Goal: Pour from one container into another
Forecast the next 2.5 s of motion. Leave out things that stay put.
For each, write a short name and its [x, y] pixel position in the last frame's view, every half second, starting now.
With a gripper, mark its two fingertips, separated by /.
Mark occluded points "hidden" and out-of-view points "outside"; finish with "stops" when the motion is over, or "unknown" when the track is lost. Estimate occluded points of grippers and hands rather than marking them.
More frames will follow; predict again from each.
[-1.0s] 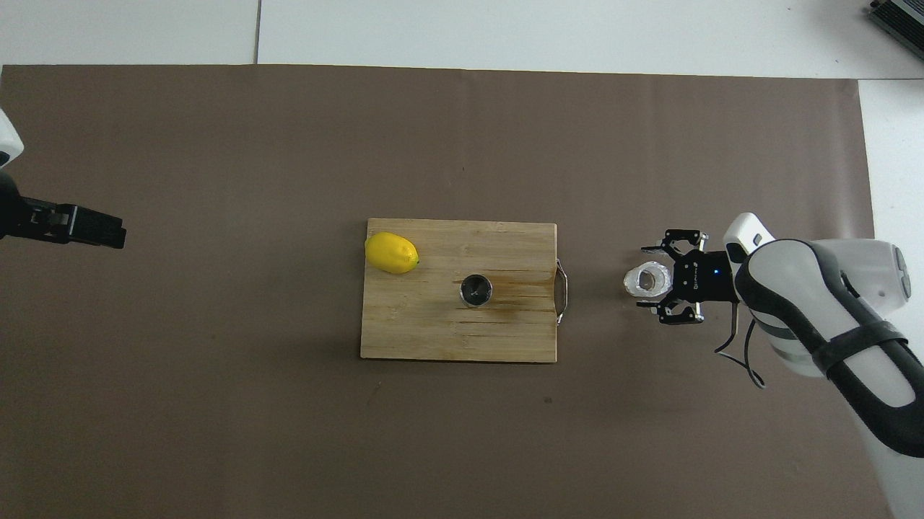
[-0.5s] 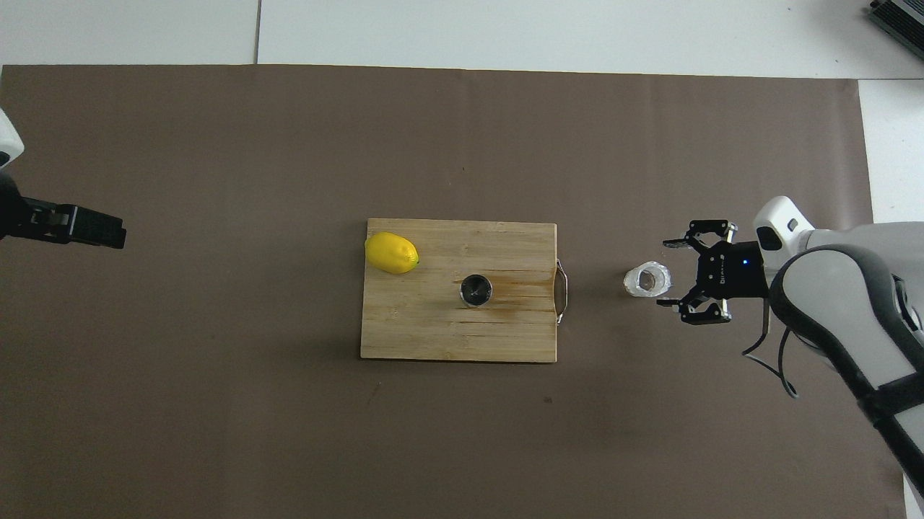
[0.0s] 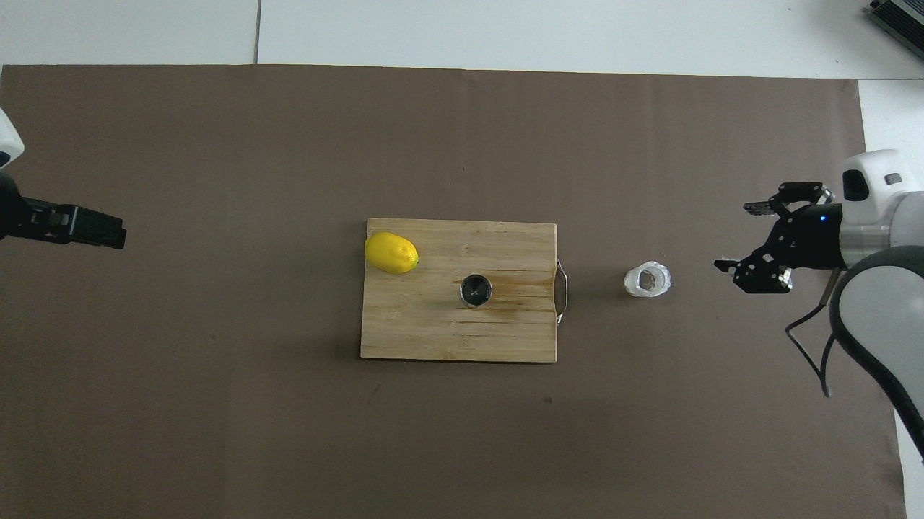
robot's right gripper: [741, 213]/[715, 265] [816, 198]/[762, 231] [861, 215]/[791, 215] [883, 225]/[809, 211] [886, 231]/[811, 215] [863, 243]/[786, 231]

